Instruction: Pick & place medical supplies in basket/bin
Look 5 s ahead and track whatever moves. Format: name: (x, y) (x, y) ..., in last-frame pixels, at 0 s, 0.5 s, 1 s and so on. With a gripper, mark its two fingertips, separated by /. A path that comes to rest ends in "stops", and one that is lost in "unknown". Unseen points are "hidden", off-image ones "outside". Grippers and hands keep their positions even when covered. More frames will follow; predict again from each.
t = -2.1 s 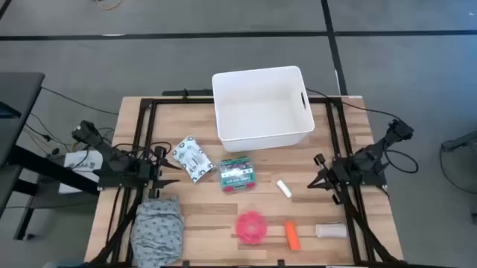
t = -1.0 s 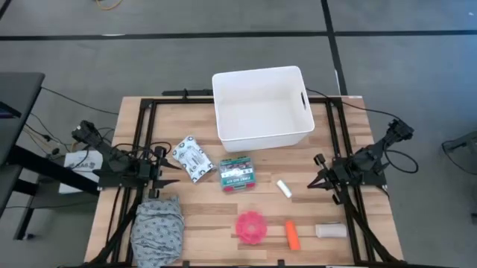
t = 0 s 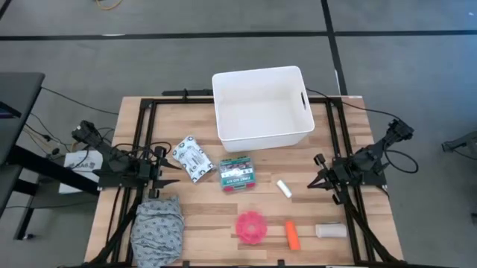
robot's left gripper: (182, 171)/(180, 181) (182, 171)/(180, 181) (182, 171)/(180, 181) (182, 169)/(181, 179) (182, 173)/(179, 182) (181, 173)/(179, 183) (181, 161)/(180, 171) (181, 168)/(178, 179) (179, 165)/(177, 177) (179, 162)/(178, 174) (179, 160)/(179, 171)
robot's right gripper: (307, 188)/(307, 188) (307, 188)/(307, 188) (307, 188)/(307, 188) (307, 188)/(307, 188) (307, 188)/(307, 188) (307, 188)/(307, 188) (307, 188)/(307, 188) (307, 188)/(307, 188) (307, 187)/(307, 187) (308, 187)/(307, 187) (323, 174)/(323, 174)

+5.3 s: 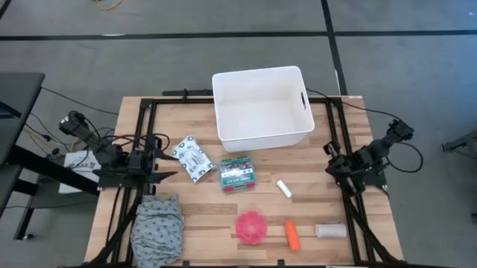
robot's left gripper: (180, 160)/(179, 172) (183, 160)/(183, 171) (190, 159)/(191, 170) (197, 149)/(200, 159) (199, 136)/(203, 145) (202, 139)/(205, 148) (203, 140)/(205, 149) (202, 138)/(205, 148) (199, 135)/(202, 144) stops
robot's right gripper: (326, 171)/(326, 170) (331, 167)/(331, 166) (332, 166)/(332, 166) (330, 161)/(330, 161) (317, 146)/(317, 146) (296, 164)/(296, 164) (282, 173)/(282, 172) (282, 173)/(282, 173) (281, 174)/(281, 174) (277, 163)/(277, 163) (273, 164)/(273, 163)

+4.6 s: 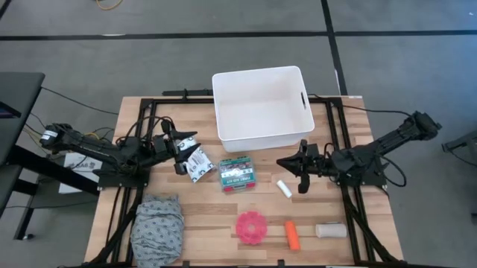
wrapped bandage roll: (331, 231) (331, 231) (331, 231) (333, 231) (336, 231) (336, 232) (321, 225) (298, 215) (279, 130) hidden hidden
orange roll: (292, 235) (292, 235) (292, 235) (292, 235) (292, 235) (292, 235) (289, 236) (283, 237) (278, 239) stops
robot's left gripper: (197, 132)/(201, 142) (197, 132)/(200, 142) (198, 133)/(201, 143) (199, 136)/(202, 145) (201, 141)/(202, 151) (201, 141)/(202, 151) (201, 141)/(202, 151) (201, 141)/(202, 151) (201, 141)/(202, 151) (201, 141)/(202, 151) (201, 144)/(201, 155)
robot's right gripper: (276, 162)/(276, 162) (272, 170)/(272, 169) (288, 202)/(290, 196) (326, 239)/(329, 231) (329, 236)/(332, 228) (325, 240)/(328, 229) (321, 239)/(324, 233) (292, 215)/(293, 212) (273, 127)/(279, 123) (274, 103)/(279, 100) (260, 115)/(267, 110)

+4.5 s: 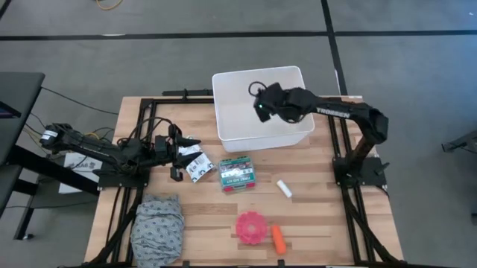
robot's right gripper: (274, 103)/(279, 100) (260, 115)/(267, 110) (262, 108)/(269, 102) (273, 166)/(278, 159) (277, 205)/(280, 196) (278, 230)/(280, 221) (290, 205)/(293, 197) (286, 189)/(290, 182) (283, 192)/(287, 186) (285, 194)/(289, 188) (278, 189)/(278, 188)

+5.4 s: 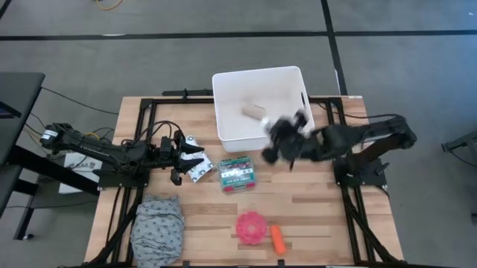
small white tube: (268, 124) hidden hidden hidden hidden (227, 135) stops
orange roll: (278, 239) (278, 239) (278, 239) (278, 239) (278, 239) (278, 239) (278, 239) (278, 239) hidden hidden (268, 160)
robot's left gripper: (204, 149)/(204, 158) (204, 149)/(204, 158) (204, 149)/(204, 158) (203, 147)/(203, 157) (203, 148)/(203, 157) (203, 148)/(203, 157) (204, 150)/(204, 159) (202, 147)/(202, 157) (198, 143)/(199, 154) stops
robot's right gripper: (266, 126)/(268, 124) (270, 103)/(272, 102) (257, 124)/(260, 121) (248, 113)/(254, 108) (240, 134)/(247, 127) (259, 173)/(266, 164) (275, 238)/(284, 228) (272, 244)/(281, 237) (274, 247)/(283, 242) (273, 243)/(277, 241) (263, 164)/(267, 161)

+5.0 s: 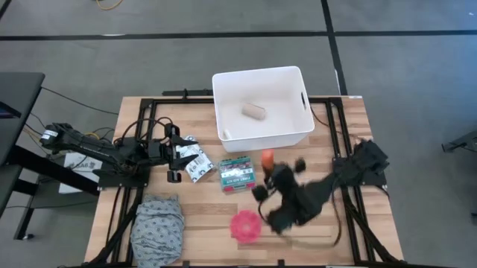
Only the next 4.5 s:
orange roll: (268, 160) (278, 91) (277, 112) (276, 123) stops
robot's left gripper: (197, 142)/(198, 153) (197, 142)/(198, 153) (197, 142)/(198, 153) (196, 140)/(198, 152) (198, 132)/(203, 141) (207, 159)/(211, 167) (204, 167)/(208, 174) (200, 169)/(205, 175) (195, 165)/(201, 171) (191, 167)/(196, 173)
robot's right gripper: (263, 164)/(267, 161) (278, 102)/(282, 101) (275, 117)/(280, 114) (275, 121)/(284, 115) (269, 101)/(281, 94) (259, 110)/(268, 99) (243, 139)/(247, 125) (245, 140)/(248, 126) (245, 134)/(249, 120) (244, 138)/(248, 124)

